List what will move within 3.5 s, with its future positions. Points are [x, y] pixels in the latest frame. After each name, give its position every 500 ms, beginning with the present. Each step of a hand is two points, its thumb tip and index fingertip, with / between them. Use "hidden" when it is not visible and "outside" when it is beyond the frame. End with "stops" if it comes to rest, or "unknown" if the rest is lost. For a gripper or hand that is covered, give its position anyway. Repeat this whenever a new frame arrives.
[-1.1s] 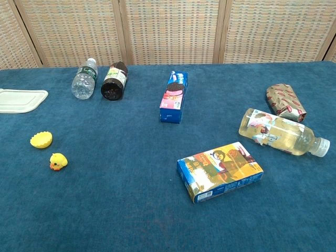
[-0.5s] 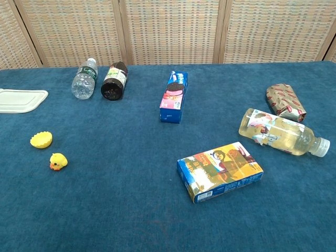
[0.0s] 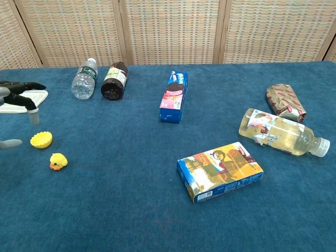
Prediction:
small yellow toy duck: [58, 162] [58, 162] [58, 162] [58, 163] [48, 124] [43, 128] [40, 134] [40, 137]
five-fingered robot hand: [20, 142]/[36, 123] [40, 161]/[53, 146] [49, 166]/[61, 151] [51, 168]/[59, 155] [41, 129]/[48, 116] [36, 132]/[42, 120] [34, 137]/[40, 125] [31, 145]/[45, 104]

